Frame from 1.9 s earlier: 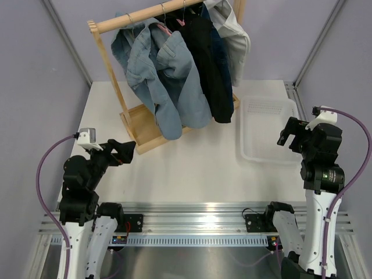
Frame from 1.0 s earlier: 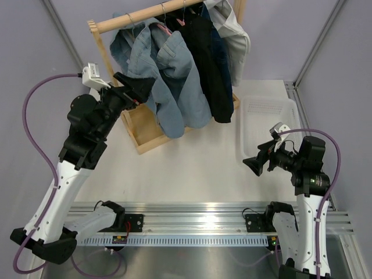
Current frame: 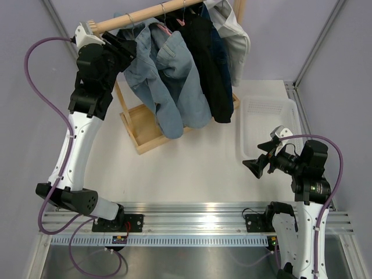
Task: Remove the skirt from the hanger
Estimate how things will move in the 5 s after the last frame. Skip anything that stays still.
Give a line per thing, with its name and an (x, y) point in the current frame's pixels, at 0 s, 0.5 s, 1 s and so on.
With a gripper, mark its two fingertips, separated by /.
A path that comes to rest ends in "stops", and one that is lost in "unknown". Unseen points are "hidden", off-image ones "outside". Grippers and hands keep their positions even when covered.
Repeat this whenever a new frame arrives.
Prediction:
robot's left gripper: (126, 50)/(134, 42) (131, 50)/(138, 41) (129, 43)/(135, 33) (134, 42)/(141, 33) (135, 37)/(137, 35) (140, 34)/(142, 33) (133, 32)/(134, 31) (134, 28)/(140, 26) (134, 42)/(151, 34) (139, 53)/(150, 45) (142, 56)/(154, 49)

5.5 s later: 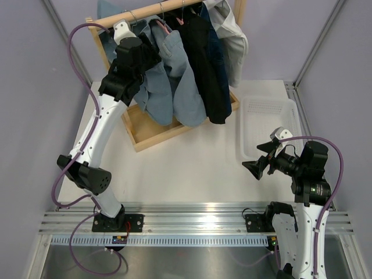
light blue denim skirt: (141, 66) (144, 65) (138, 70) (142, 103) (146, 136) (172, 164) (187, 172) (197, 166) (197, 165) (196, 165) (195, 162)
grey hanger with metal hook: (131, 35) (133, 35) (129, 39) (137, 76) (145, 112) (179, 153) (205, 165) (210, 163) (209, 162) (209, 161) (208, 158)
robot's left gripper: (142, 58)/(155, 51) (146, 57)/(148, 56) (138, 62)/(140, 62) (136, 75)/(138, 75) (143, 125)/(144, 124) (178, 174)/(179, 175) (197, 178)/(198, 180) (196, 172)/(197, 173) (195, 168)/(196, 169) (194, 167)/(195, 168) (191, 167)/(191, 168)
robot's right gripper: (243, 162)/(256, 146) (243, 162)/(256, 146) (243, 162)/(256, 146) (243, 162)/(256, 146) (242, 168)/(253, 149) (245, 163)/(250, 138) (237, 171)/(240, 151) (234, 143)/(244, 137) (213, 152)/(226, 142) (215, 145)/(227, 134) (225, 137)/(226, 136)

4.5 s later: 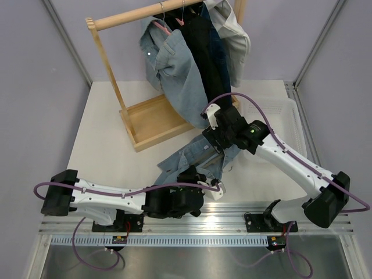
light blue denim skirt: (196, 164) (195, 162) (198, 158) (195, 162) (191, 168) (191, 168) (191, 168) (190, 171) (186, 174) (185, 173) (183, 173)
grey hanger with metal hook: (209, 161) (208, 158) (209, 151) (205, 149) (198, 147) (192, 140) (191, 134) (205, 140) (213, 154) (212, 156) (208, 155)
robot's left gripper: (194, 167)/(195, 168) (190, 167)/(191, 168) (184, 165)/(186, 167) (180, 167)/(181, 169) (172, 168)/(173, 170) (176, 165)/(177, 166) (179, 155)/(181, 155) (187, 159)/(188, 161) (187, 164)/(188, 166) (187, 161)/(187, 163) (183, 160)/(184, 162)
robot's right gripper: (215, 145)/(227, 134) (226, 136)/(227, 135) (241, 125)/(242, 124) (236, 129)/(237, 129) (229, 137)/(229, 136) (230, 138)/(230, 138) (231, 143)/(232, 142) (240, 148)/(245, 129) (242, 149)/(238, 126) (232, 167)/(228, 152) (232, 160)/(231, 153)

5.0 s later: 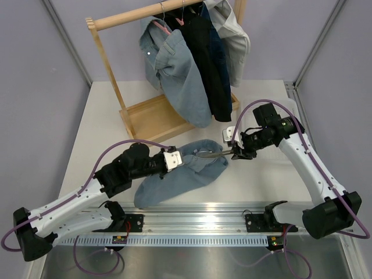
grey hanger with metal hook: (208, 155) (213, 149) (219, 143) (219, 141) (212, 146) (207, 151) (207, 155) (206, 157) (207, 157) (206, 159) (194, 159)
robot's left gripper: (183, 160)/(184, 162) (181, 153)/(183, 158) (171, 150)/(173, 154) (161, 153)/(162, 154) (161, 139)/(175, 158) (173, 140)/(183, 158) (180, 153)/(182, 161) (177, 155)/(180, 166) (180, 159)/(180, 161) (178, 164)/(178, 165) (168, 169)/(168, 170)
robot's right gripper: (232, 158)/(231, 153) (238, 148)/(238, 147) (258, 142)/(258, 141) (268, 139)/(268, 139) (257, 139)/(257, 139) (241, 153)/(241, 153) (240, 154)/(240, 154) (239, 156)/(239, 156) (238, 156)/(238, 156) (238, 162)/(237, 152) (237, 154)/(240, 131)

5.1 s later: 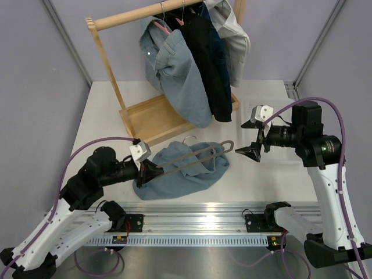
grey hanger with metal hook: (189, 158) (142, 137) (127, 112) (128, 68) (123, 48) (113, 40) (111, 42) (113, 49) (115, 56) stops
robot's left gripper: (164, 170)/(164, 171) (125, 163)/(126, 163) (123, 137)/(124, 137) (126, 99)/(127, 99) (127, 75)/(128, 75) (122, 69)/(123, 68) (119, 72)/(120, 72) (113, 81)/(136, 75) (118, 100)/(143, 105) (126, 139)/(147, 147) (126, 144)/(146, 152)
robot's right gripper: (235, 150)/(241, 127) (232, 145)/(241, 130) (233, 145)/(242, 132) (233, 146)/(242, 132) (234, 146)/(243, 132) (234, 147)/(243, 132) (235, 146)/(245, 132) (234, 164)/(238, 145) (210, 179)/(211, 158) (182, 165)/(190, 145) (186, 172)/(187, 166)

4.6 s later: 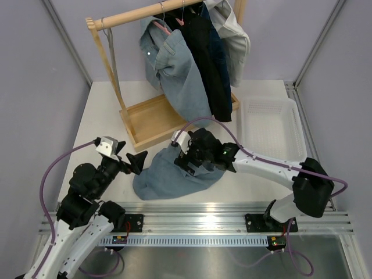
light blue denim skirt: (181, 171) (182, 165) (187, 153) (233, 115) (273, 94) (275, 111) (269, 130) (267, 133) (270, 135) stops
robot's right gripper: (182, 167)/(190, 149) (187, 171)/(187, 171) (198, 134)/(198, 134) (256, 79)/(257, 79) (309, 44)/(310, 44) (293, 85)/(293, 85) (278, 120)/(278, 120) (263, 144)/(264, 144) (269, 136)/(281, 131) (263, 103)/(280, 87) (214, 73)/(225, 57)

